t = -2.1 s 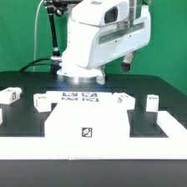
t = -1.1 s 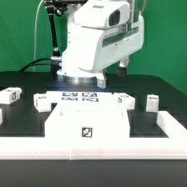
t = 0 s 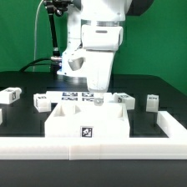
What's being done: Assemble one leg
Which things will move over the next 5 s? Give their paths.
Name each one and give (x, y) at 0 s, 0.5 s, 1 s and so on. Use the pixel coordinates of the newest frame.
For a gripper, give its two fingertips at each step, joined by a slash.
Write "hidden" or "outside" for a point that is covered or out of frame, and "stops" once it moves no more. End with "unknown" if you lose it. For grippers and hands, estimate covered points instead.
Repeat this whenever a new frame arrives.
white square tabletop: (89, 120) (89, 120) (89, 120) (89, 120) (89, 123) (85, 124) (87, 124) (99, 125) (116, 127) (131, 128) (131, 128)
gripper: (99, 103)/(100, 92) (95, 110)/(96, 99) (93, 112)/(95, 101) (83, 118)/(87, 107) (84, 115)/(85, 110) (84, 113)/(85, 112) (85, 113)/(85, 112) (90, 115)/(90, 114) (106, 116)/(105, 116) (114, 118)/(114, 117) (116, 122)/(111, 113)

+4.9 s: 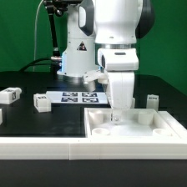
gripper: (115, 121)/(112, 114) (116, 122)/(111, 112) (121, 91)/(120, 86) (117, 92)/(123, 86) (126, 93)/(148, 90) (132, 95)/(158, 92) (142, 95)/(169, 94) (143, 93)/(170, 93) (140, 91)/(167, 92) (138, 93)/(164, 94) (141, 97)/(167, 99)

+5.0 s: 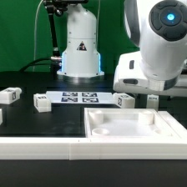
white table leg with tags: (153, 103) (153, 103) (153, 103) (153, 98) (155, 90) (156, 83) (150, 77) (152, 75) (147, 78) (149, 79) (153, 84)
gripper: (141, 97)/(167, 99) (143, 103)/(167, 105) (145, 103)/(161, 104) (148, 103)/(159, 104) (149, 79)/(161, 79) (149, 88)/(161, 88) (144, 76)/(156, 76) (147, 74)/(160, 73) (140, 73)/(154, 72) (140, 74)/(154, 73) (148, 80)/(162, 80)

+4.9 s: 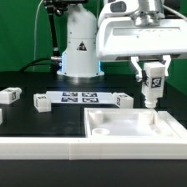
white table leg with tags: (153, 84) (155, 86) (158, 95) (162, 105) (164, 108) (165, 108) (166, 108) (163, 112) (163, 114) stops
gripper: (146, 80)/(160, 79) (147, 81)/(162, 80) (152, 88)/(167, 88) (155, 103)/(170, 102) (157, 104)/(172, 104) (159, 101)/(174, 101) (158, 103)/(173, 102) (155, 108)/(169, 107) (154, 115)/(169, 114) (146, 116)/(176, 114) (145, 112)/(177, 110)

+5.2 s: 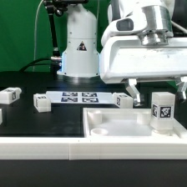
white square tabletop: (129, 128) (129, 128) (130, 128) (130, 128) (132, 128) (133, 128) stops
white table leg with tags: (163, 115) (163, 115) (163, 114) (164, 114) (165, 115) (166, 115) (166, 115) stops
gripper: (144, 103)/(177, 101) (145, 111)/(179, 108) (148, 110)/(181, 104) (157, 108)/(173, 105) (158, 109)/(175, 107) (160, 108)/(176, 109) (161, 107)/(176, 109) (150, 106)/(184, 108) (149, 107)/(185, 106) (153, 107)/outside (162, 107)/(177, 106)

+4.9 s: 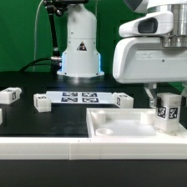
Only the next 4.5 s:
gripper: (159, 107)/(180, 106) (160, 107)/(176, 107) (159, 107)/(175, 108) (166, 106)/(176, 110) (165, 106)/(178, 111) (154, 106)/outside (149, 107)/(185, 110) (152, 107)/outside (161, 108)/(178, 108) (161, 107)/(178, 109)

